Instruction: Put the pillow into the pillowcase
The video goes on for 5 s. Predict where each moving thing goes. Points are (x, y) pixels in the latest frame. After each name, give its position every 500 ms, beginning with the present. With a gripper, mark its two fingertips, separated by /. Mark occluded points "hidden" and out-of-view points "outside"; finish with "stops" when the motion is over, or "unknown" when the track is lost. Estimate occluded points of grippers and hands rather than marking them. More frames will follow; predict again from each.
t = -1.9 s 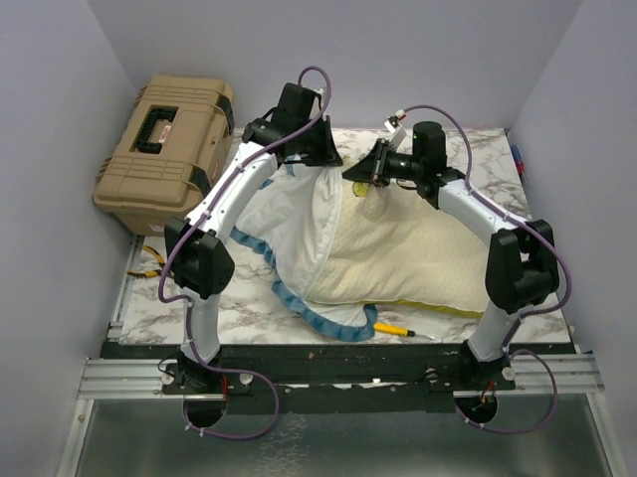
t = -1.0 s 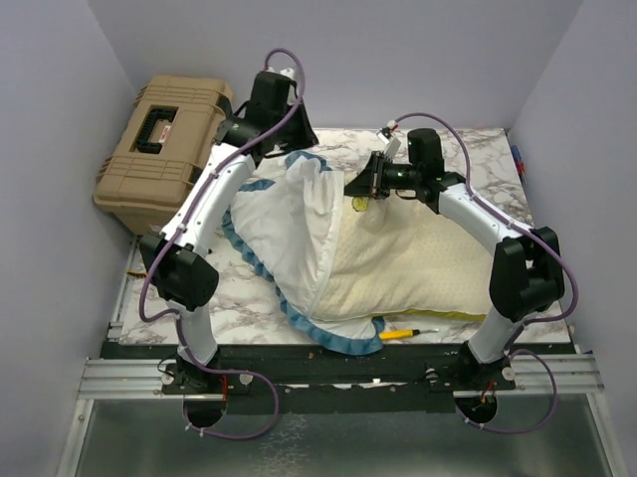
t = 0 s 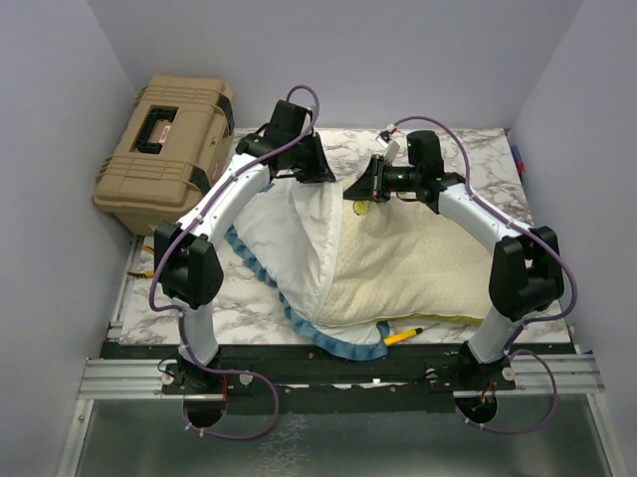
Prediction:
cream quilted pillow: (384, 255) (384, 255) (383, 251) (380, 241) (376, 225) (377, 223) (376, 226) (368, 227) (362, 219) (351, 210) (349, 209)
white pillowcase with blue trim: (293, 248) (290, 246) (297, 241) (304, 227) (294, 207) (293, 209) (291, 210) (283, 207) (277, 205) (263, 200) (268, 204)
robot's left gripper: (332, 178)/(333, 178) (337, 154)/(337, 154) (374, 160)/(374, 160) (340, 185)/(362, 180) (295, 259)/(318, 251) (293, 270)/(315, 261) (298, 271)/(299, 270) (294, 271)/(294, 271) (322, 270)/(322, 270) (337, 289)/(339, 289) (325, 228)/(348, 229)
robot's right gripper: (344, 197)/(344, 197) (343, 197)/(344, 197) (336, 182)/(336, 183) (346, 155)/(346, 155) (355, 133)/(363, 146) (374, 178)/(400, 187) (324, 250)/(349, 237) (322, 232)/(322, 231) (315, 217)/(315, 217) (308, 214)/(310, 214) (330, 199)/(353, 203)

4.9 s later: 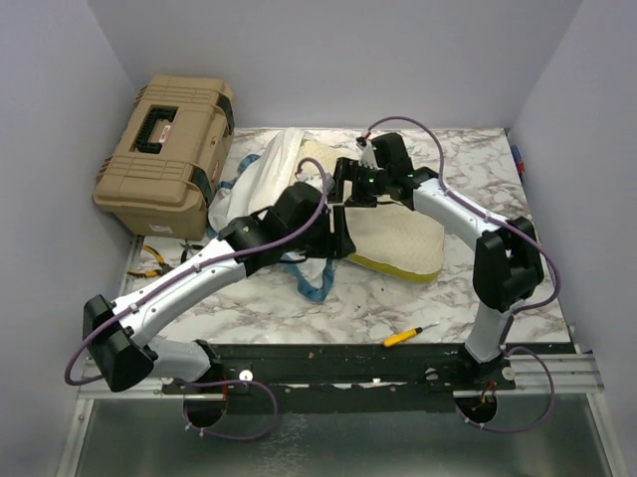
cream quilted pillow: (348, 209) (350, 210) (352, 210) (376, 215) (383, 217) (377, 217) (364, 219) (348, 222) (336, 221) (333, 227) (339, 231)
white pillowcase with blue trim: (267, 203) (271, 212) (271, 212) (286, 208) (286, 214) (283, 211) (276, 215) (268, 221) (260, 227) (262, 244) (263, 244)
robot's left gripper: (331, 249)/(354, 250) (283, 186)/(306, 184) (282, 185)/(282, 185) (353, 198)/(353, 198) (328, 212)/(344, 215) (278, 257)/(305, 247) (307, 284)/(313, 279) (360, 275)/(360, 275) (357, 298)/(367, 297) (361, 203)/(380, 200) (278, 148)/(300, 141)
robot's right gripper: (322, 200)/(345, 204) (350, 213)/(376, 217) (358, 228)/(384, 231) (351, 236)/(368, 239) (348, 238)/(367, 242) (333, 252)/(355, 244) (334, 250)/(342, 247) (312, 239)/(314, 239) (305, 233)/(308, 234) (329, 201)/(351, 204) (333, 192)/(359, 195)

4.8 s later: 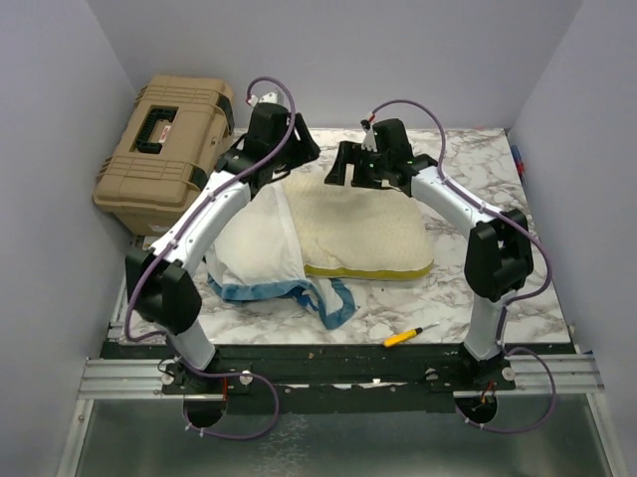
cream quilted pillow: (333, 229) (347, 235) (361, 242) (362, 240) (362, 238) (368, 231) (374, 217) (307, 225) (309, 227) (299, 224) (290, 220)
white pillowcase with blue trim: (261, 248) (267, 237) (273, 226) (276, 224) (278, 221) (300, 203) (344, 162) (313, 161) (310, 163) stops
robot's left gripper: (297, 158)/(318, 150) (278, 182)/(296, 178) (351, 185)/(368, 182) (318, 167)/(336, 160) (266, 269)/(283, 255) (304, 218)/(319, 207) (317, 183)/(333, 174) (246, 176)/(269, 168) (313, 234)/(337, 235) (340, 257)/(361, 267) (325, 249)/(325, 249)
robot's right gripper: (327, 181)/(351, 184) (345, 217)/(370, 222) (374, 226)/(393, 242) (378, 196)/(401, 209) (391, 192)/(415, 206) (391, 209)/(413, 224) (383, 222)/(398, 241) (311, 236)/(327, 254) (388, 219)/(405, 238) (400, 234)/(417, 255) (386, 218)/(403, 236)

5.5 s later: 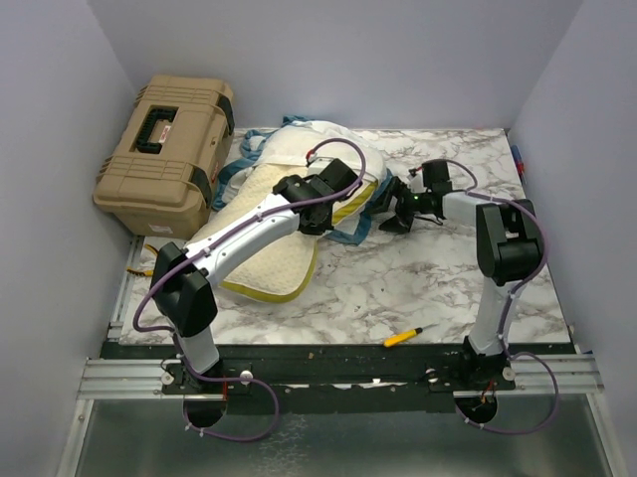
cream quilted pillow: (287, 216) (286, 215) (287, 215) (287, 215) (284, 216) (281, 219) (273, 217) (261, 216) (260, 225) (262, 234) (264, 244)
white pillowcase with blue trim: (307, 167) (306, 167) (304, 169) (303, 167) (301, 167) (300, 167) (292, 162) (288, 155) (307, 158) (327, 164) (348, 171)
robot's left gripper: (313, 225)/(313, 225) (312, 220)/(312, 220) (322, 224)/(322, 224) (309, 229)/(309, 229) (316, 207)/(344, 209) (361, 214)/(386, 222) (322, 204)/(323, 204) (302, 166)/(302, 166) (297, 196)/(297, 196) (299, 219)/(299, 219) (310, 222)/(310, 222)
robot's right gripper: (366, 212)/(380, 227) (365, 209)/(365, 209) (331, 228)/(331, 228) (335, 245)/(347, 250) (395, 219)/(416, 235) (409, 237)/(430, 258) (406, 229)/(425, 248) (392, 207)/(407, 227) (356, 188)/(367, 209) (359, 162)/(362, 181) (395, 145)/(395, 145)

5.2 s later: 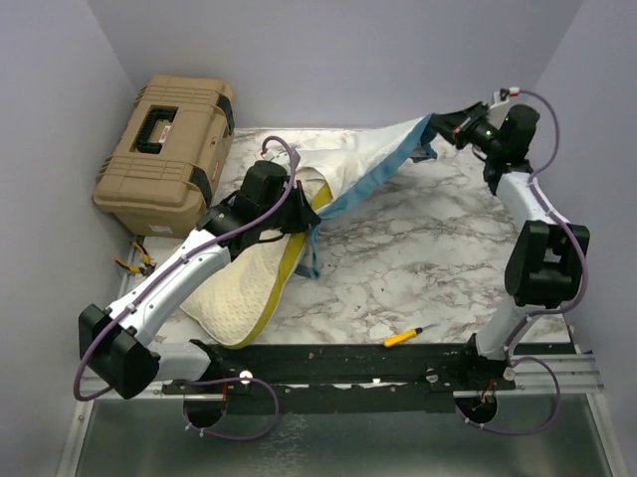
cream quilted pillow: (265, 248) (283, 253) (294, 256) (294, 255) (297, 248) (304, 234) (304, 234) (309, 233) (314, 230) stops
white pillowcase with blue trim: (356, 174) (349, 189) (344, 198) (342, 196) (340, 190) (338, 179) (338, 179) (338, 177) (348, 179) (355, 180) (355, 179)
robot's left gripper: (320, 220)/(320, 220) (345, 248)/(345, 248) (326, 248)/(352, 248) (319, 262)/(337, 263) (338, 250)/(338, 250) (340, 214)/(340, 214) (343, 216)/(343, 216) (350, 209)/(350, 209) (359, 206)/(359, 206) (357, 212)/(357, 212) (356, 213)/(356, 213)
robot's right gripper: (428, 119)/(428, 119) (432, 168)/(443, 187) (386, 217)/(408, 228) (375, 229)/(386, 229) (366, 230)/(367, 230) (371, 234)/(396, 234) (374, 232)/(394, 238) (362, 236)/(362, 236) (359, 266)/(362, 266) (375, 230)/(399, 228) (382, 208)/(383, 208)

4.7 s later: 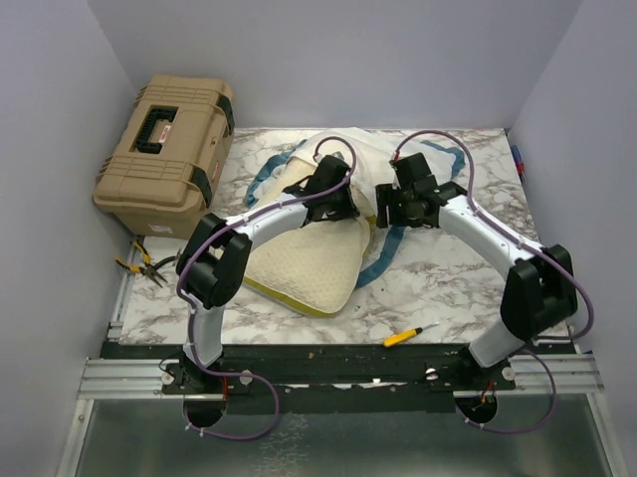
cream quilted pillow: (317, 229) (317, 229) (320, 221) (311, 229) (314, 226) (317, 224) (320, 214) (318, 213) (318, 218) (322, 217) (319, 230)
white pillowcase with blue trim: (355, 180) (355, 178) (356, 187) (370, 193) (379, 195) (387, 198) (394, 196) (396, 194) (396, 194) (391, 202) (388, 205)
robot's left gripper: (356, 212)/(356, 212) (358, 210)/(358, 210) (360, 191)/(360, 191) (324, 224)/(342, 217) (275, 237)/(298, 227) (295, 239)/(295, 239) (312, 200)/(312, 200) (306, 212)/(306, 212) (307, 215)/(307, 215) (316, 204)/(316, 204) (306, 227)/(306, 227)
robot's right gripper: (378, 223)/(401, 221) (376, 204)/(376, 204) (357, 212)/(357, 212) (364, 243)/(380, 241) (334, 189)/(360, 184) (330, 187)/(331, 187) (310, 204)/(310, 204) (334, 186)/(356, 182) (353, 195)/(353, 195) (318, 216)/(318, 216) (329, 228)/(338, 228)

